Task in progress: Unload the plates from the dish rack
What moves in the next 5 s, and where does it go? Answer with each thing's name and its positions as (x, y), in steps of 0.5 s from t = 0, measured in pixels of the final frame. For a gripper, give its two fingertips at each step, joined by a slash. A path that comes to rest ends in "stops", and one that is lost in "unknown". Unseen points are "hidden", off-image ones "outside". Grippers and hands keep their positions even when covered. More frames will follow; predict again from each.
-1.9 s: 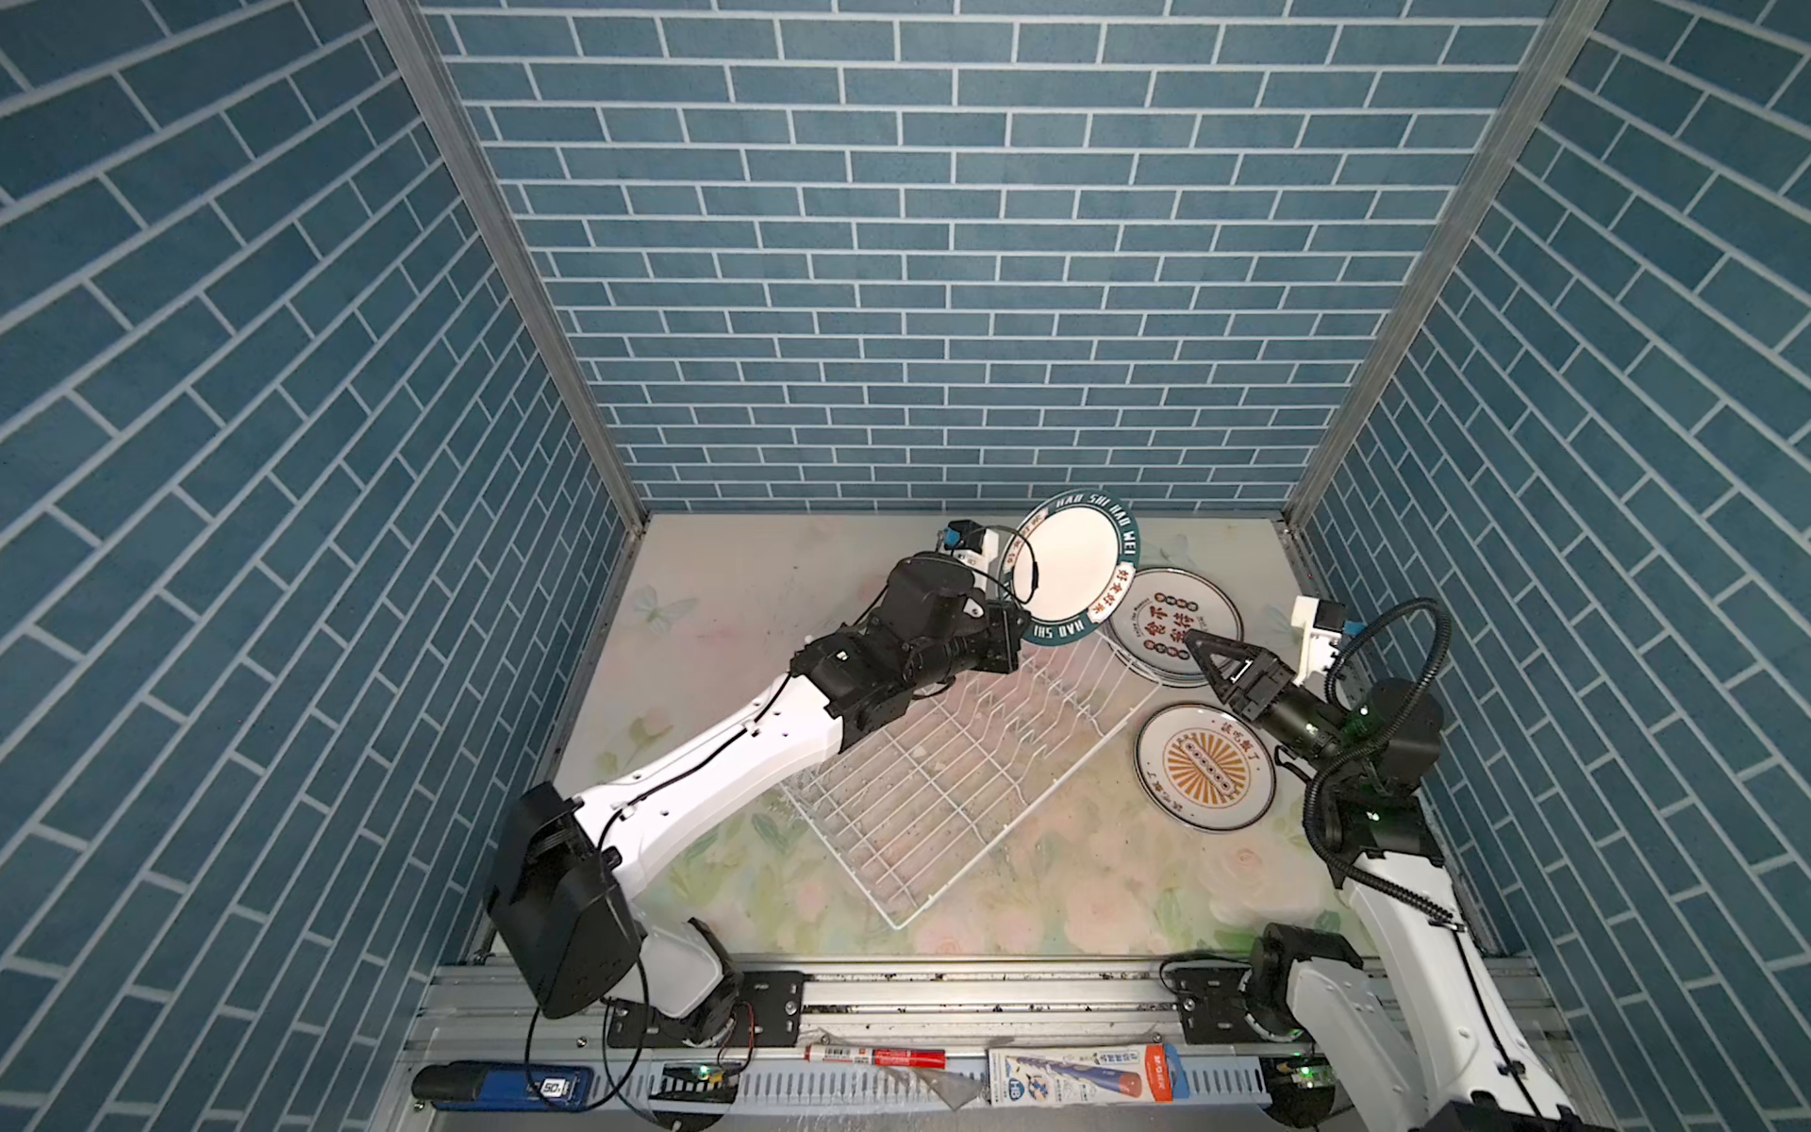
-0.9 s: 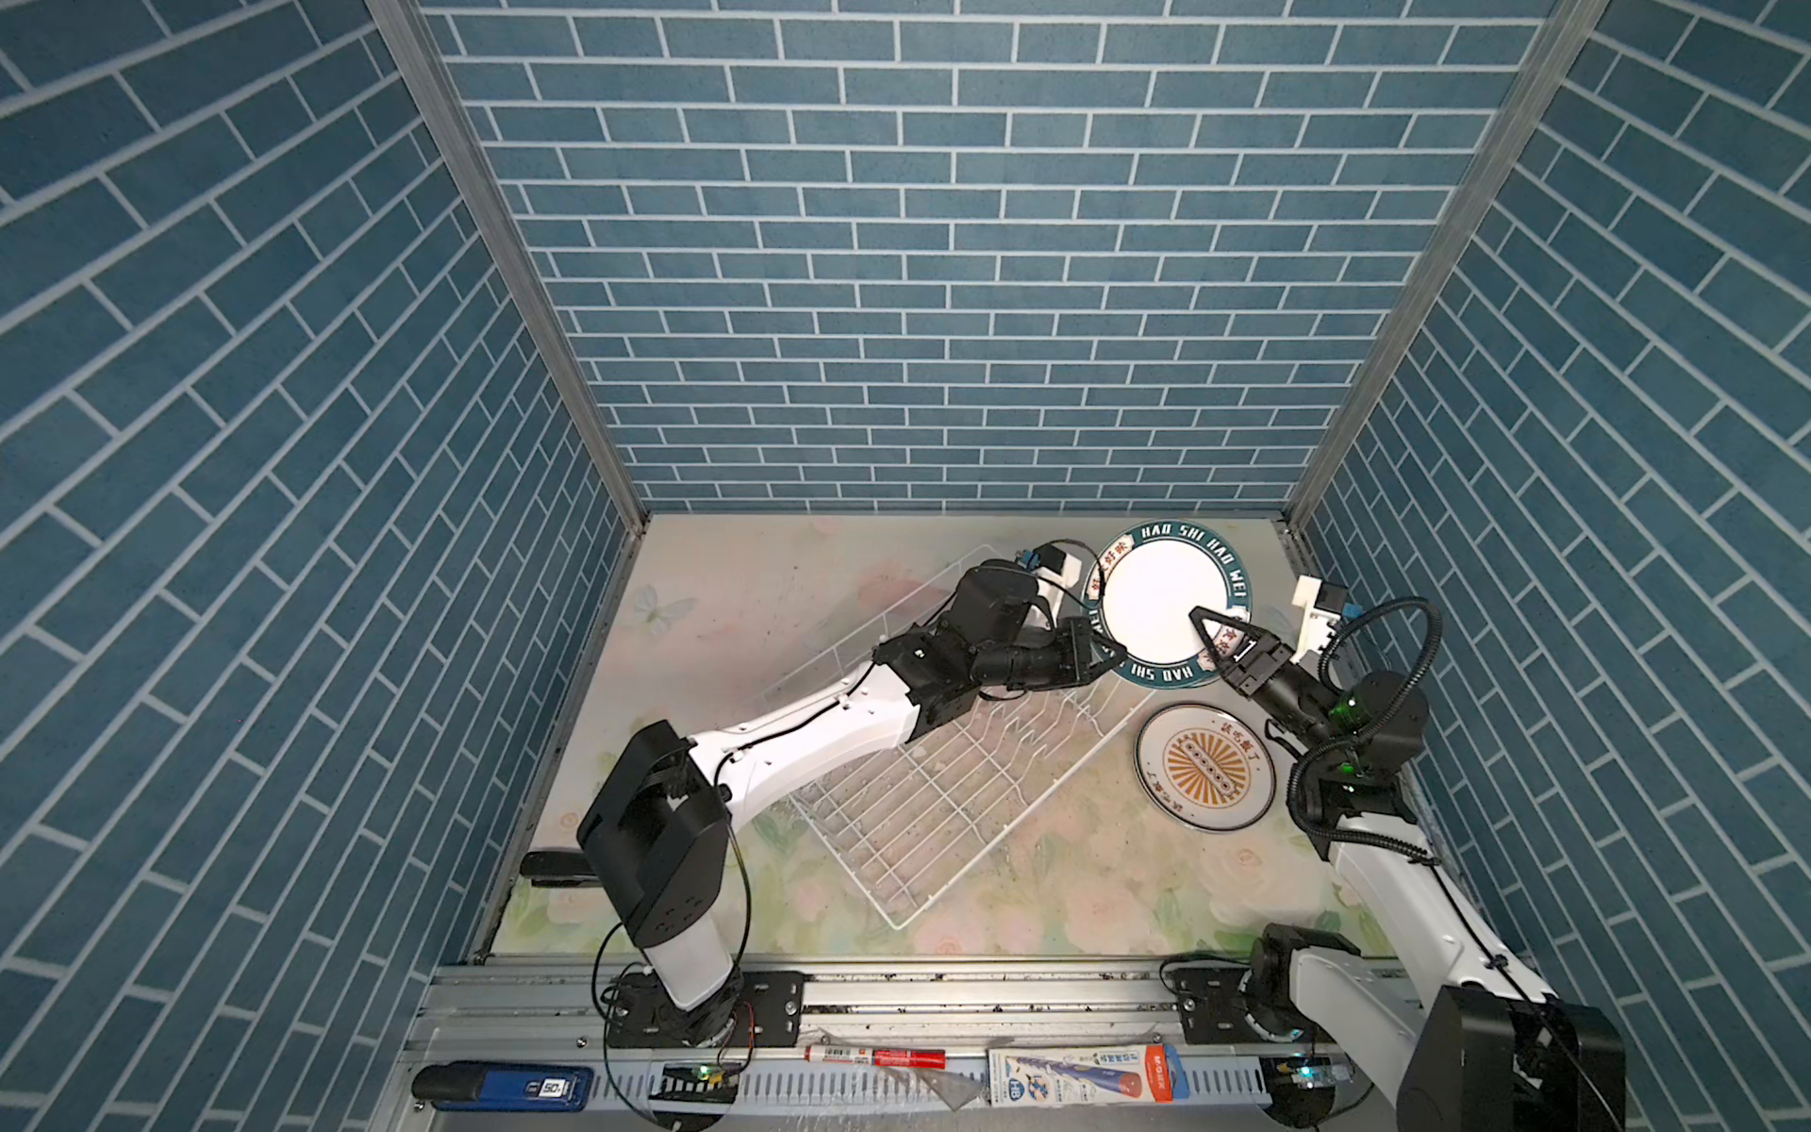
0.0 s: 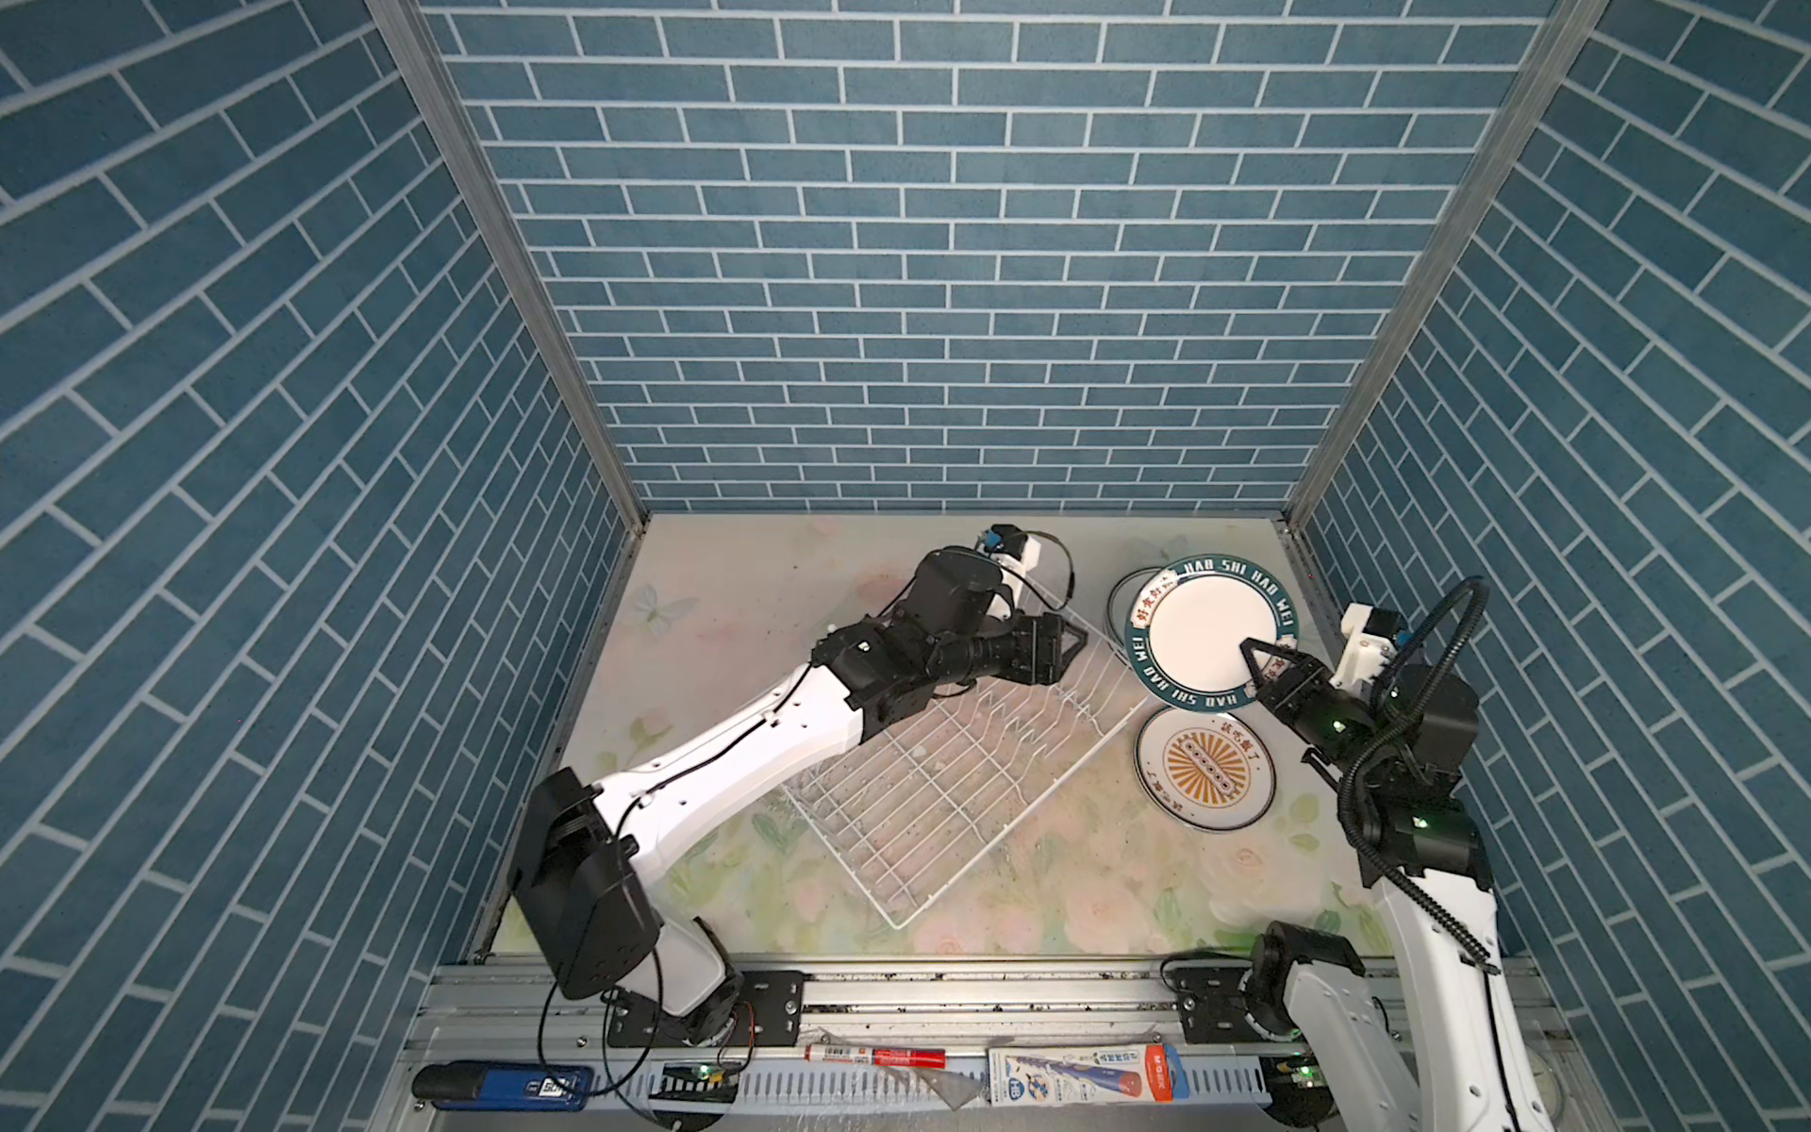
green-rimmed white plate: (1211, 631) (1239, 750) (1227, 779) (1222, 781) (1205, 764) stops
orange sunburst plate: hidden hidden hidden hidden hidden hidden hidden (928, 614) (958, 589) (1047, 584) (1141, 611)
robot's left gripper: (1038, 630)/(1085, 638) (902, 620)/(965, 641) (913, 635)/(969, 661) (922, 636)/(971, 663) (927, 630)/(973, 656) (935, 634)/(971, 655) (942, 624)/(947, 627) (929, 622)/(935, 626) (920, 587)/(926, 590) (1009, 599)/(1016, 600) (1122, 650)/(1127, 649)
robot's right gripper: (1248, 645)/(1250, 647) (1275, 760)/(1277, 763) (1264, 788)/(1266, 791) (1256, 787)/(1274, 809) (1247, 780)/(1278, 820) (1243, 772)/(1285, 823) (1237, 762)/(1284, 819) (1232, 760)/(1278, 815) (1229, 754)/(1274, 808) (1217, 667)/(1235, 691) (1206, 640)/(1213, 654)

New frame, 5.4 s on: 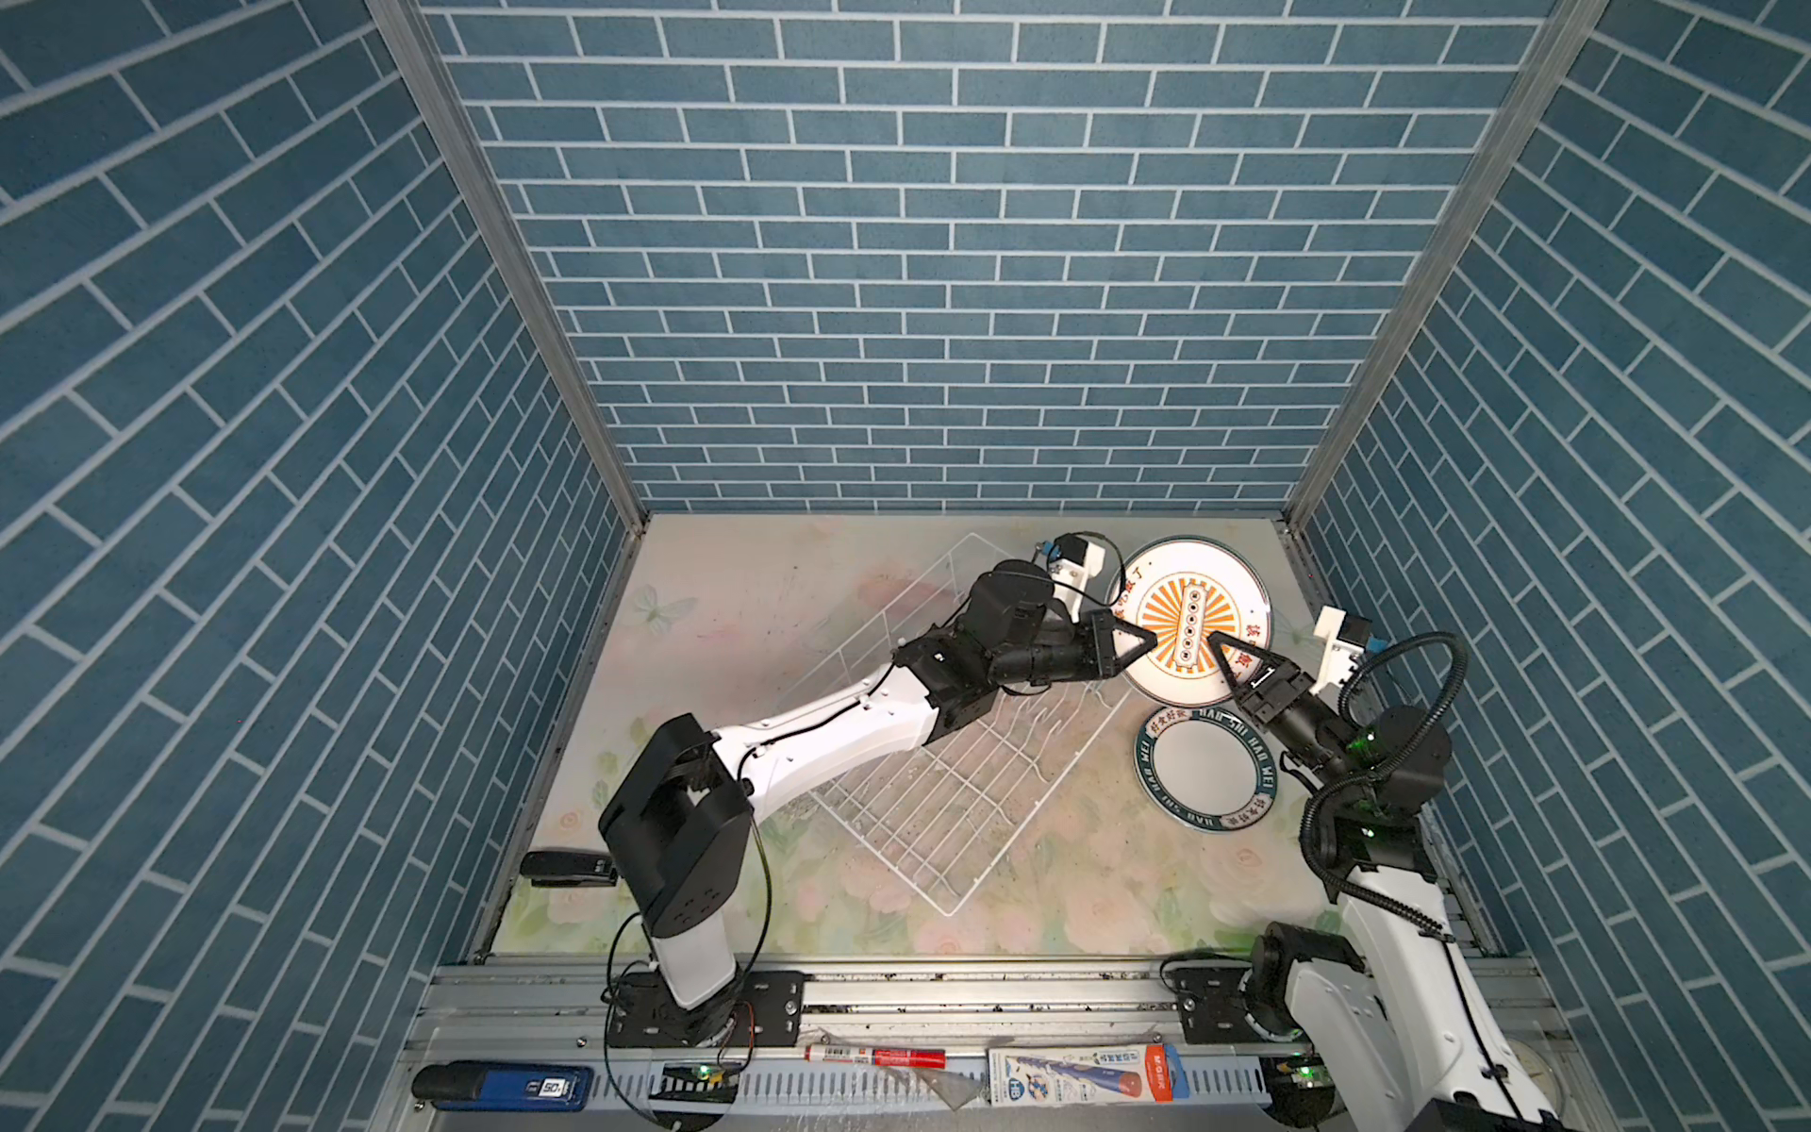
orange sunburst plate: (1191, 620) (1200, 653) (1236, 719) (1238, 760) (1228, 764) (1222, 764) (1210, 764) stops
robot's left gripper: (1151, 642)/(1156, 641) (1084, 641)/(1119, 644) (853, 609)/(925, 616) (771, 630)/(857, 629) (753, 638)/(840, 635) (757, 640)/(843, 638) (747, 645)/(834, 642) (744, 645)/(830, 641) (731, 637)/(810, 635) (708, 654)/(781, 655) (733, 632)/(805, 636)
robot's right gripper: (1211, 639)/(1212, 642) (1241, 646)/(1242, 648) (1288, 728)/(1292, 732) (1273, 769)/(1276, 774) (1264, 765)/(1279, 783) (1257, 764)/(1280, 792) (1237, 772)/(1266, 804) (1237, 758)/(1278, 795) (1275, 661)/(1345, 704) (1240, 662)/(1312, 678) (1238, 672)/(1309, 688)

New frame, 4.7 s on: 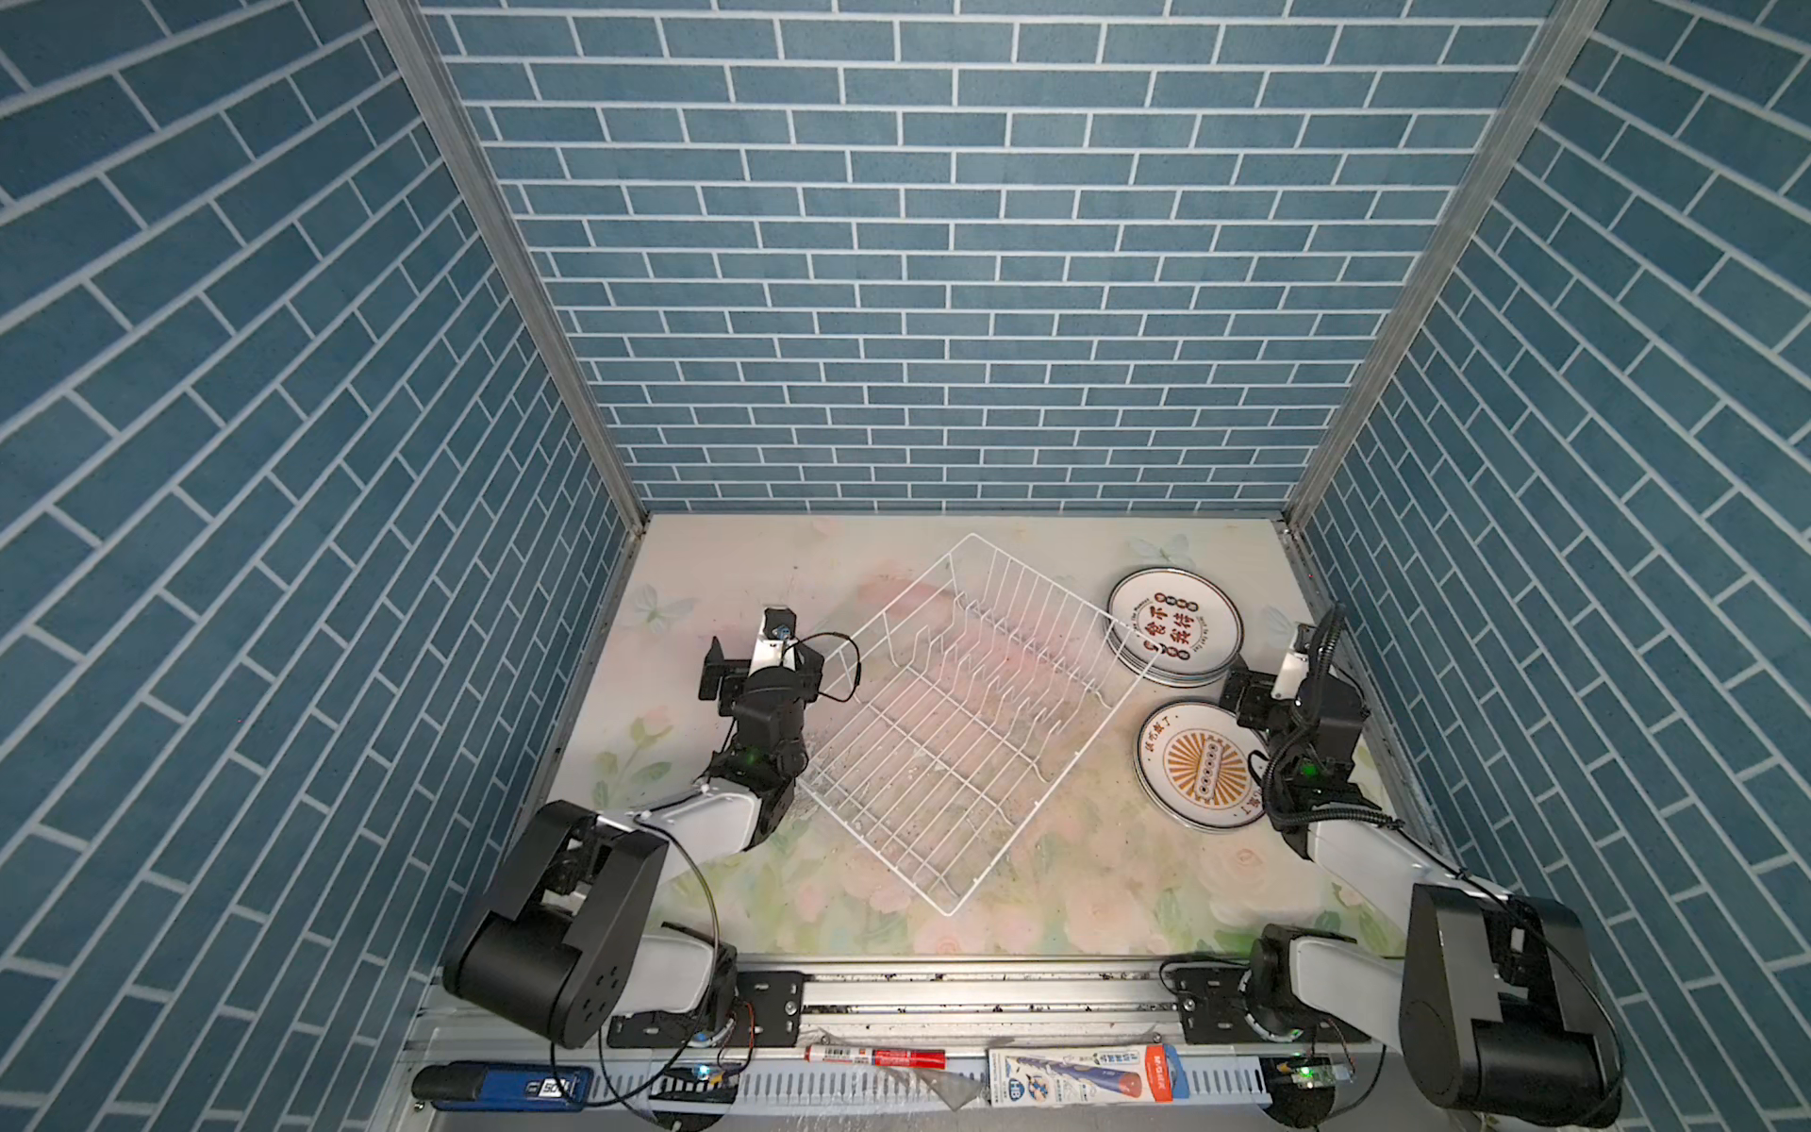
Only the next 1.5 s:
robot's right gripper: (1244, 655)/(1317, 670) (1222, 674)/(1290, 687) (1209, 662)/(1274, 671) unknown

